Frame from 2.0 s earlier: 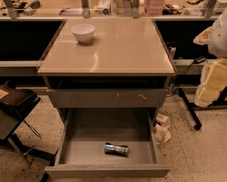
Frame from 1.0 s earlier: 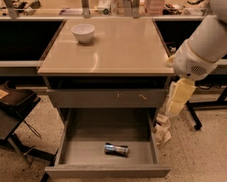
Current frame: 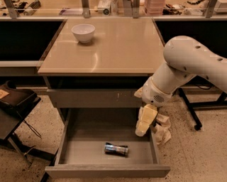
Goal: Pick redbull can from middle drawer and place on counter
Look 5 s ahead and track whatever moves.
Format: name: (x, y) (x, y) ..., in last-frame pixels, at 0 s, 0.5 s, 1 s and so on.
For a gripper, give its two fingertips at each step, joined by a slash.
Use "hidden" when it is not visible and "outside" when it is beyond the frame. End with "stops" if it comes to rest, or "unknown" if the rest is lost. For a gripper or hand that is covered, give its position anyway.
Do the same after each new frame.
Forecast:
robot gripper: (139, 134)/(134, 94) (125, 142)/(121, 109) (121, 146)/(116, 116) (118, 145)/(117, 116) (109, 142)/(119, 117) (107, 143)/(118, 119) (105, 143)/(116, 120) (107, 144)/(119, 123) (110, 146)/(121, 126) (111, 146)/(123, 128) (108, 151)/(120, 133)

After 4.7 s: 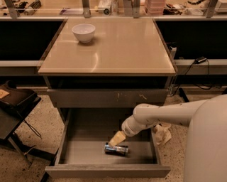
Red Bull can: (116, 149) (116, 149) (116, 149) (116, 149) (116, 149) (111, 152) (110, 152) (111, 152) (110, 151) (108, 153) (107, 155)
robot gripper: (110, 145)/(122, 127) (107, 154)/(119, 136) (105, 157)/(118, 138) (105, 157)/(117, 139) (103, 158)/(116, 141) (98, 163)/(112, 146) (97, 163)/(111, 146) (97, 164)/(111, 147) (99, 163)/(111, 149) (101, 161)/(110, 150) (104, 160)/(110, 152)

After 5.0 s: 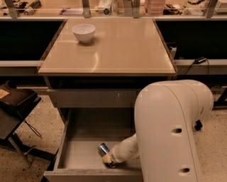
Red Bull can: (107, 155) (108, 132) (109, 109) (116, 105) (119, 103) (139, 101) (155, 87) (162, 68) (156, 58) (150, 48) (142, 35)
robot gripper: (104, 160)/(110, 152) (104, 136)/(110, 129) (104, 113)/(110, 106) (111, 106)/(116, 101) (113, 104)/(118, 100) (132, 103)/(139, 98) (146, 89)/(156, 84) (153, 71)/(162, 66) (147, 60)/(156, 55) (142, 49)/(150, 45) (135, 36)/(143, 32)

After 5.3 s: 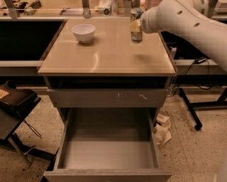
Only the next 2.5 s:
Red Bull can: (137, 26) (141, 28) (140, 37) (138, 45) (138, 45) (140, 44)
robot gripper: (130, 27)/(137, 23) (135, 28)/(142, 25) (134, 37)/(141, 33) (132, 45)/(139, 41) (132, 46)/(139, 42) (132, 47)/(140, 40)

